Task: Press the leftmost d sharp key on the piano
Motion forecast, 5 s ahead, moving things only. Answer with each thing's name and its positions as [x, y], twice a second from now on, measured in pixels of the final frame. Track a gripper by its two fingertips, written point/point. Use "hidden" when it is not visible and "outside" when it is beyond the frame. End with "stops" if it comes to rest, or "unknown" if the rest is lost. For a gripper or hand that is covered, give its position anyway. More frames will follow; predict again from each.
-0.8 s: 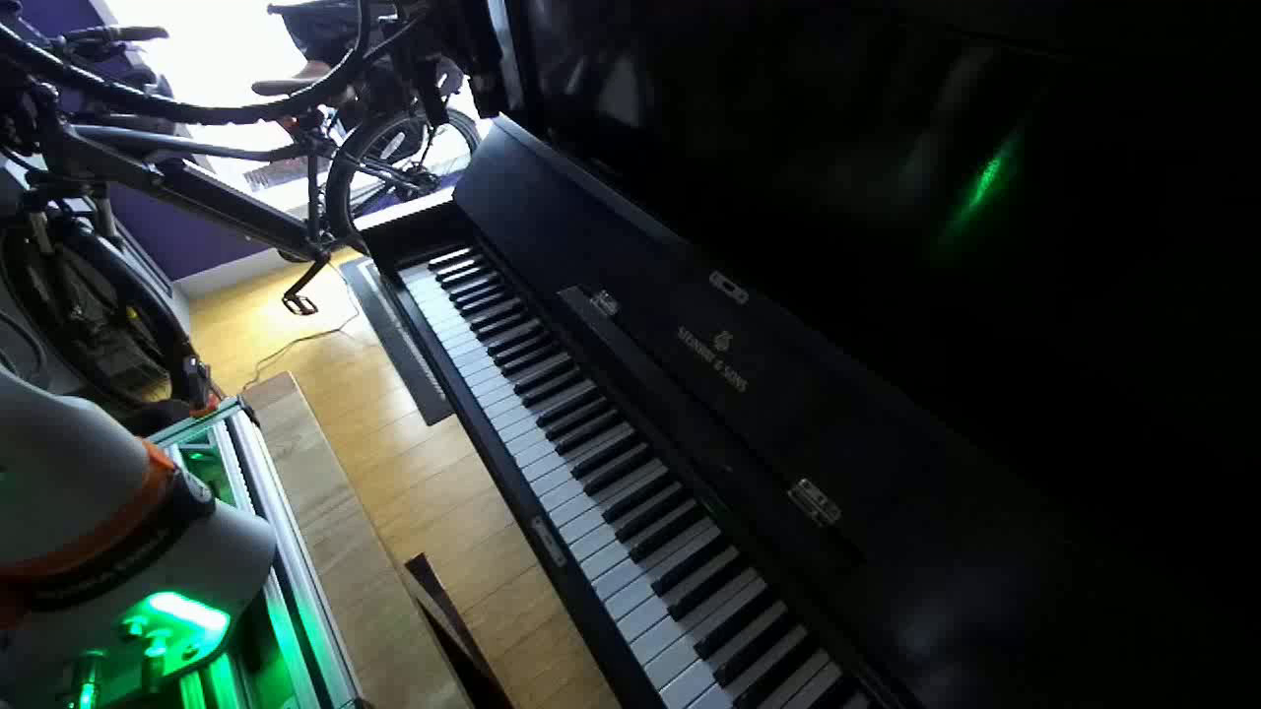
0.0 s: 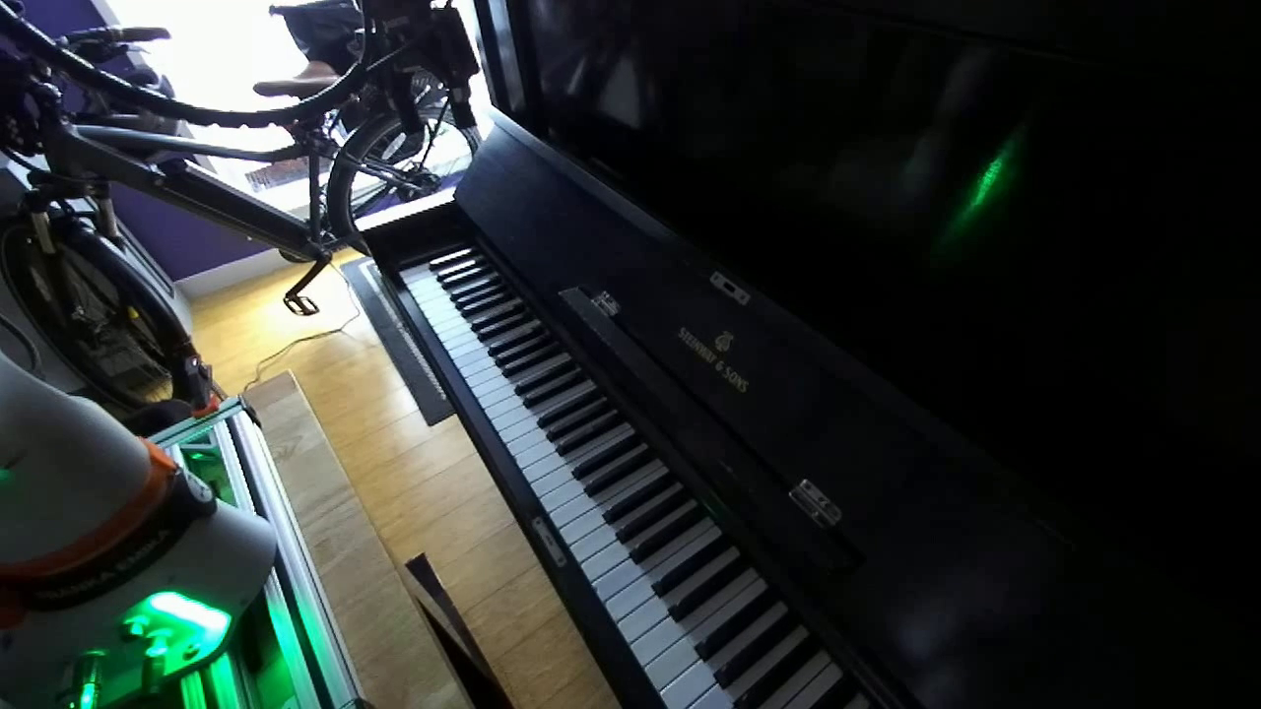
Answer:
gripper: [467, 127]/[418, 133] [410, 160]/[355, 167] [411, 164]/[354, 171] [402, 185]/[348, 186] [388, 220]/[340, 218] [392, 214]/[346, 210] [424, 234]/[393, 225] [446, 256]/[439, 252] [444, 264]/[443, 264] [451, 268]/[451, 267] [459, 268]/[459, 268]

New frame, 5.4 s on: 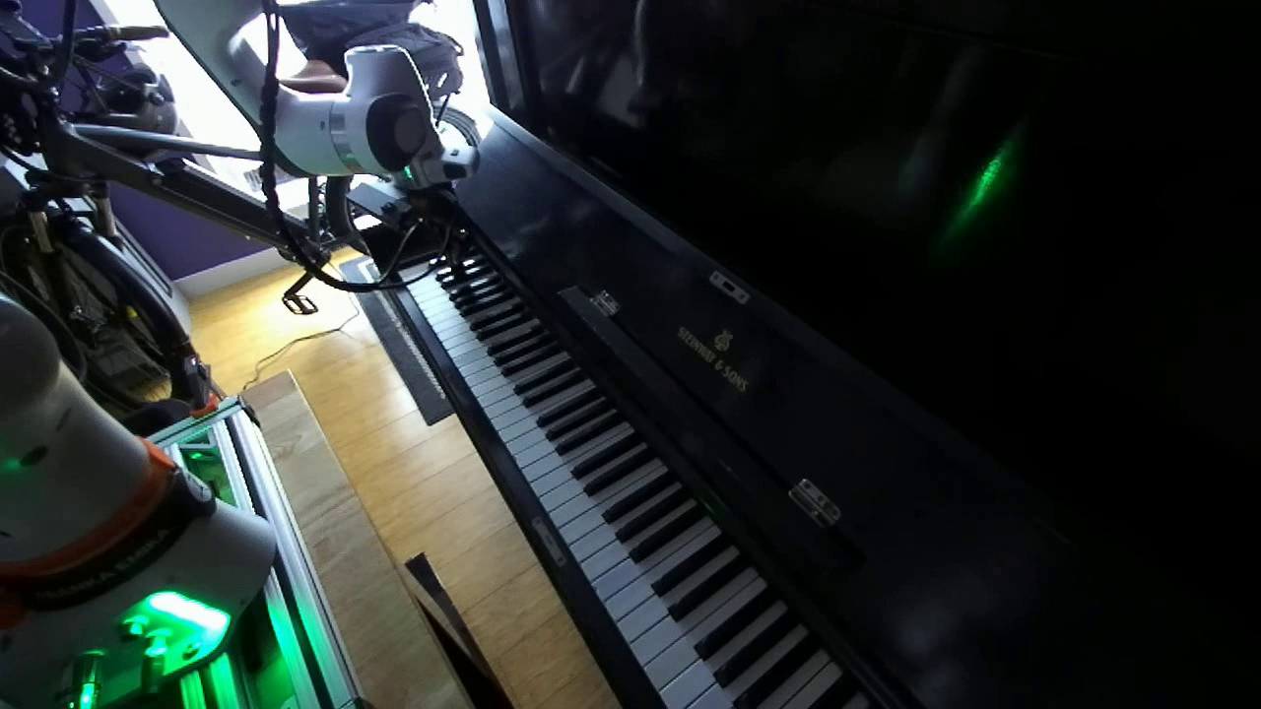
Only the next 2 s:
gripper: [459, 272]/[458, 272] [459, 275]/[459, 275] [459, 275]/[459, 275] [462, 270]/[454, 265] [458, 236]/[433, 222]

